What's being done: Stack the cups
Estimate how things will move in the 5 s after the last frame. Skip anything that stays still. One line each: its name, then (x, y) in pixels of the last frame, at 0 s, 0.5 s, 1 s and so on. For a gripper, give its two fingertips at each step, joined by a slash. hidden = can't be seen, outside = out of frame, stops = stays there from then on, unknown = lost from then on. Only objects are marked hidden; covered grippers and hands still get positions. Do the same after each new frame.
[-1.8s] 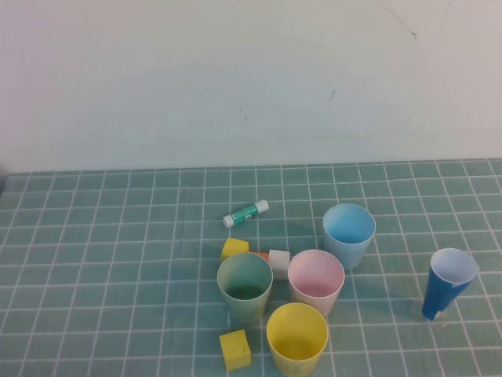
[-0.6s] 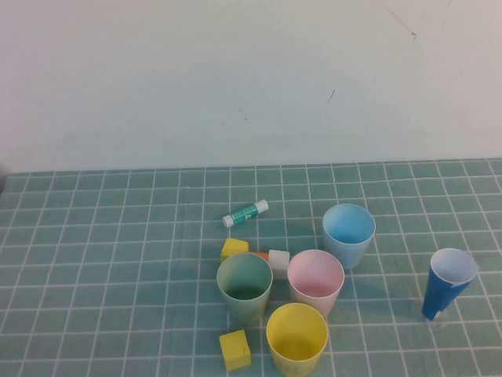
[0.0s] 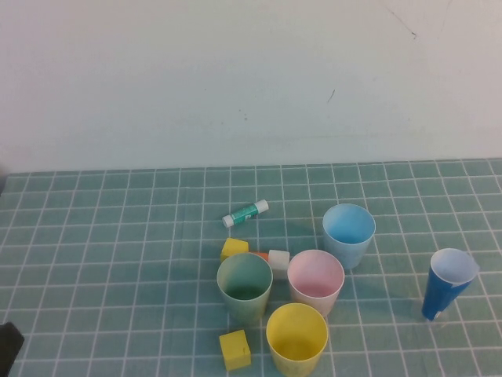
green cup: (245, 287) (245, 287) (245, 287) (245, 287) (242, 285) (256, 281) (286, 293) (295, 318) (296, 324) (297, 331) (297, 331)
robot's left gripper: (24, 342)/(24, 342) (82, 234)/(82, 234) (193, 245)/(193, 245) (220, 265)/(246, 274) (245, 289)/(252, 292) (240, 249)/(240, 249) (287, 283)/(288, 284) (292, 307)/(293, 308) (299, 254)/(325, 275) (298, 269)/(321, 287) (318, 286)/(334, 296)

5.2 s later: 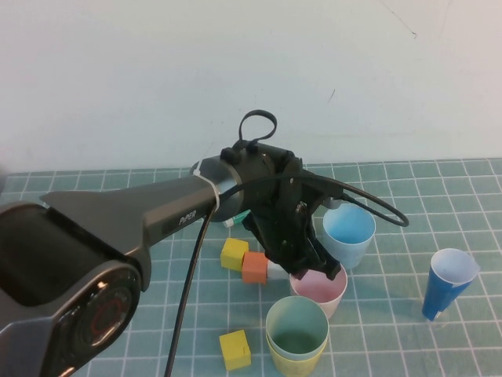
pink cup: (318, 287) (287, 238) (286, 294) (292, 304) (300, 324) stops
light blue cup: (348, 235) (348, 235) (348, 235) (348, 235) (348, 235) (348, 235) (348, 235) (348, 235) (347, 222) (346, 201) (339, 196)
robot's left gripper: (324, 293)/(326, 295) (286, 223)/(286, 224) (279, 291)/(280, 291) (290, 304)/(290, 305) (282, 283)/(300, 298) (231, 261)/(232, 261) (146, 347)/(147, 347) (123, 346)/(124, 346) (117, 361)/(117, 361) (115, 359)/(115, 359) (114, 358)/(114, 358)
robot's right gripper: outside outside outside outside outside outside outside (422, 205)/(422, 205) (354, 218)/(374, 196) (345, 241)/(361, 227) (359, 150)/(360, 149)

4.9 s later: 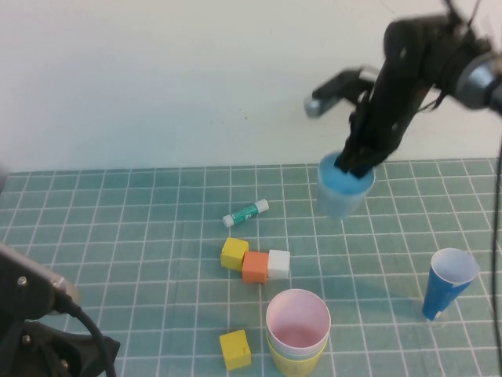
light blue cup: (344, 185) (320, 243) (304, 290) (300, 309) (298, 317) stops
robot's left gripper: (114, 359)/(115, 359) (110, 355)/(110, 355) (108, 353)/(109, 353) outside (45, 356)/(46, 357) (40, 371)/(41, 371) stops
robot's right gripper: (356, 180)/(357, 179) (324, 244)/(325, 242) (310, 270)/(312, 267) (305, 244)/(311, 234) (345, 254)/(345, 254) (439, 299)/(439, 299) (440, 314)/(440, 314) outside outside outside outside

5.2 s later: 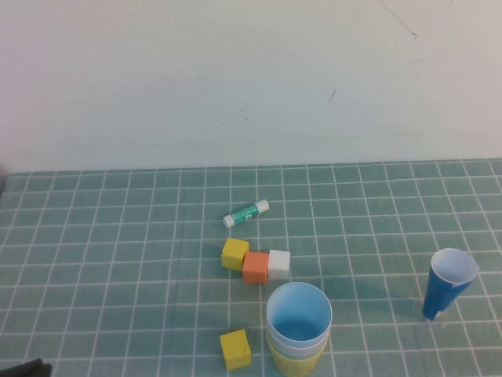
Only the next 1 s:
robot's left gripper: (39, 373)/(39, 373) outside outside

